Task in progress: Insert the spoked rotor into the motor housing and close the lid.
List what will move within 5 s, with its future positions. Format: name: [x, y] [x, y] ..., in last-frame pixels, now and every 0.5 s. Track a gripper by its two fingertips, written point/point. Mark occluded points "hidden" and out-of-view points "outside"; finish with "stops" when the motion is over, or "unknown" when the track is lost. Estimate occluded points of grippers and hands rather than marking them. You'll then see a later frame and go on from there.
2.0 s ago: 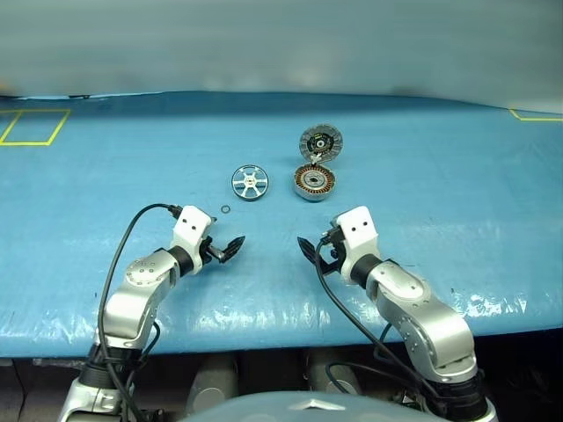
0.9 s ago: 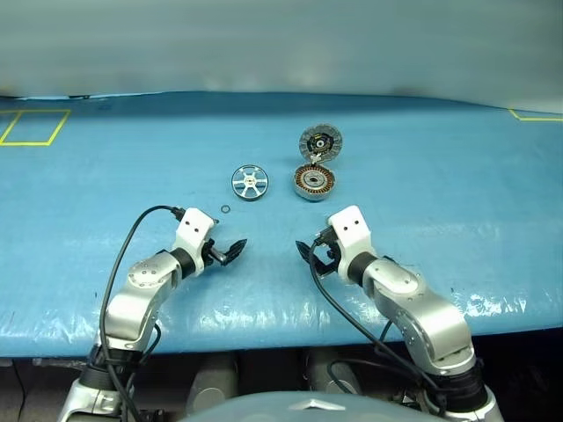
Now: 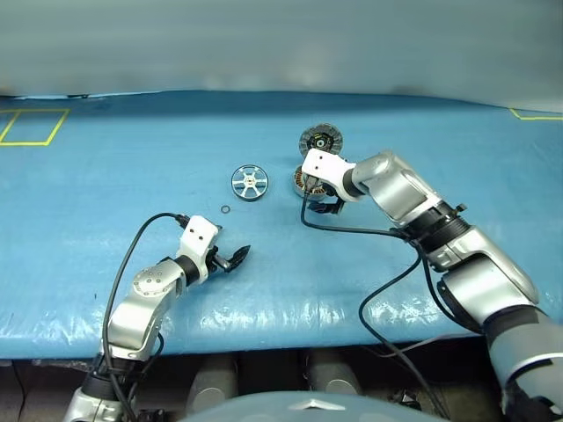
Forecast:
motor housing with copper coils: [314, 182] [314, 182] [314, 182] [311, 184] [308, 187] [283, 229] [269, 236] [254, 243] [245, 245] [246, 247] [251, 246]
round grey motor lid: [321, 142] [320, 142] [320, 142] [318, 144] [313, 149] [296, 186] [281, 193] [266, 201] [245, 202] [247, 201] [250, 202]
spoked rotor: [250, 182] [249, 182] [249, 182] [248, 183] [245, 184] [243, 186] [237, 187] [232, 188] [235, 186] [238, 185] [242, 184]
small dark washer ring: [225, 209] [225, 209] [225, 209] [224, 209] [222, 210] [220, 212] [214, 214] [208, 216] [211, 214] [215, 213] [217, 212]
left gripper: [222, 227]/[251, 245] [221, 229]/[250, 246] [221, 229]/[249, 247] [221, 229]/[249, 246] [216, 224]/[245, 244] [214, 222]/[244, 243] [207, 228]/[237, 249] [200, 235]/[230, 254] [195, 236]/[225, 256] [199, 236]/[226, 257] [200, 224]/[228, 245]
right gripper: [322, 178]/[308, 207] [314, 171]/[301, 202] [312, 171]/[300, 203] [310, 178]/[302, 202] [305, 181]/[296, 203] [279, 222]/[270, 244] [265, 231]/[257, 255] [252, 241]/[243, 266] [245, 246]/[225, 283] [245, 230]/[224, 262] [295, 224]/[268, 253]

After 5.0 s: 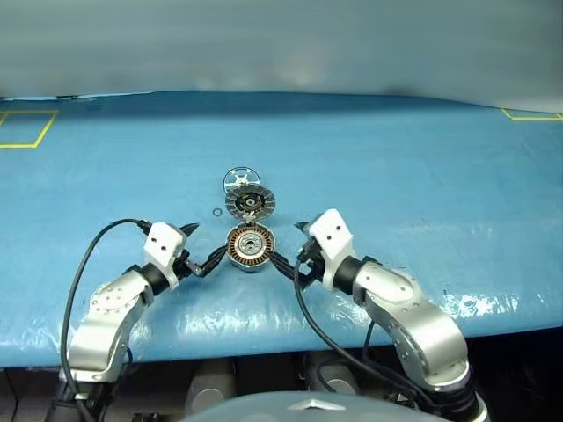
small dark washer ring: [217, 212] [219, 211] [219, 211] [216, 218] [219, 241] [255, 243] [261, 243] stops
left gripper: [200, 224]/[228, 245] [197, 203]/[223, 221] [212, 199]/[233, 216] [216, 208]/[224, 217] [217, 236]/[223, 244] [254, 236]/[257, 249] [263, 238]/[266, 249] [262, 235]/[266, 246] [263, 231]/[266, 242] [262, 231]/[264, 242] [265, 234]/[268, 247]
right gripper: [295, 224]/[268, 253] [309, 229]/[280, 250] [312, 229]/[284, 248] [314, 227]/[286, 245] [315, 228]/[287, 246] [310, 230]/[283, 249] [307, 230]/[280, 250] [305, 230]/[279, 251] [296, 238]/[288, 243] stops

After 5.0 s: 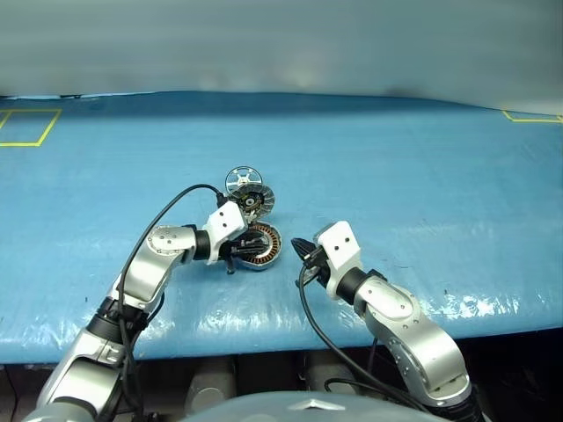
left gripper: [265, 234]/[268, 247] [270, 223]/[279, 245] [252, 233]/[254, 237] [232, 245]/[235, 249] [233, 248]/[236, 252] [241, 256]/[244, 258] stops
right gripper: [294, 238]/[290, 241] [296, 237]/[292, 240] [289, 234]/[285, 236] [258, 239]/[254, 243] [254, 239]/[251, 243] stops

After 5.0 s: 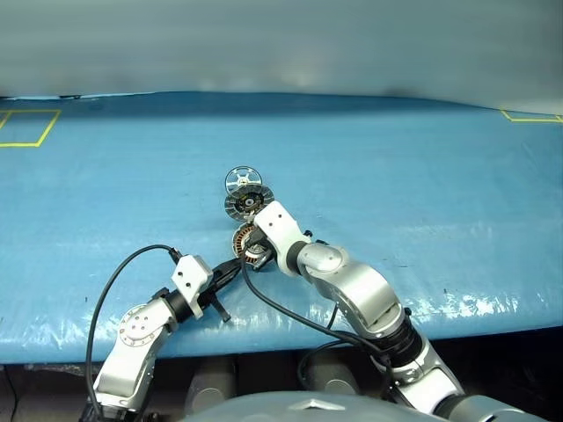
round grey motor lid: [249, 202] [247, 202] [259, 202] stops
left gripper: [243, 258]/[245, 260] [236, 257]/[238, 259] [201, 231]/[203, 234] [207, 190]/[211, 197] [229, 170]/[238, 191] [243, 170]/[245, 192] [241, 175]/[243, 198] [237, 170]/[242, 193] [241, 172]/[245, 191] [244, 174]/[245, 191] [243, 178]/[244, 187]
right gripper: [253, 235]/[250, 238] [260, 229]/[257, 232] [265, 236]/[261, 240] [273, 240]/[270, 243] stops

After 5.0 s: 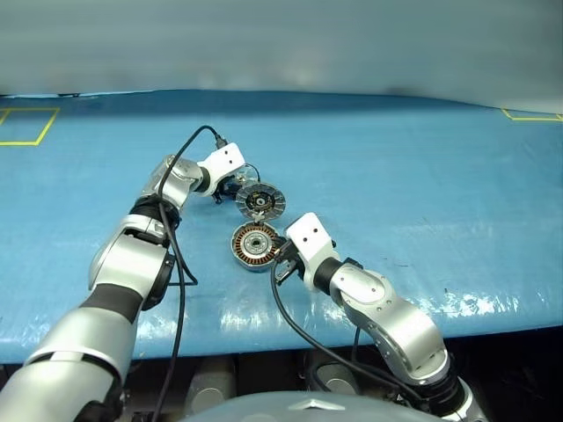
spoked rotor: [242, 180] [237, 181] [228, 196] [220, 210] [229, 224] [246, 231] [256, 236] [254, 237] [255, 240] stops
left gripper: [243, 178]/[244, 187] [235, 178]/[237, 186] [224, 190]/[225, 202] [214, 202]/[214, 217] [222, 215]/[222, 231] [238, 224]/[238, 237] [247, 230]/[247, 241] [246, 232]/[246, 244] [249, 232]/[249, 248] [261, 224]/[264, 257] [265, 231]/[268, 241]
right gripper: [274, 236]/[271, 239] [275, 237]/[272, 240] [279, 245]/[276, 248] [283, 253]/[281, 256] [287, 257]/[285, 260] [289, 257]/[287, 260] [290, 257]/[288, 260] [290, 255]/[287, 258] [290, 256]/[287, 259] [291, 257]/[288, 260] [307, 235]/[303, 237]

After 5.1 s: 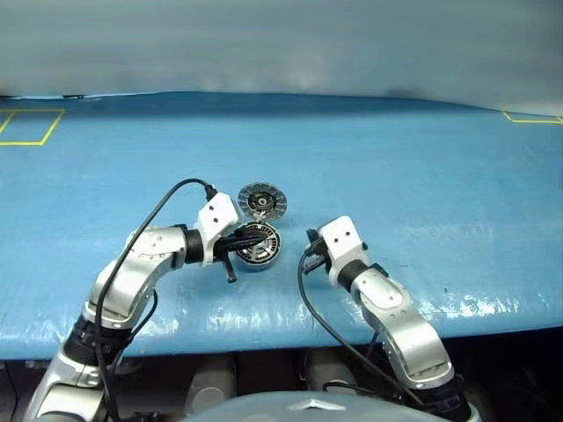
round grey motor lid: [262, 201] [262, 201] [260, 203] [258, 216] [254, 236] stops
left gripper: [266, 233]/[268, 236] [261, 234]/[265, 236] [253, 248]/[256, 250] [250, 257]/[252, 260] [248, 256]/[251, 258] [244, 253]/[247, 256] [243, 248]/[246, 251] [238, 244]/[241, 246] [232, 245]/[235, 247] [234, 247]/[238, 249] [236, 250]/[239, 251]
right gripper: [311, 229]/[306, 231] [316, 164]/[311, 167] [284, 158]/[280, 162] [255, 198]/[251, 202] [245, 229]/[243, 233] [241, 239]/[238, 243] [240, 239]/[238, 243] [237, 235]/[234, 239] [238, 229]/[235, 232] [250, 228]/[248, 231] [257, 222]/[254, 226]

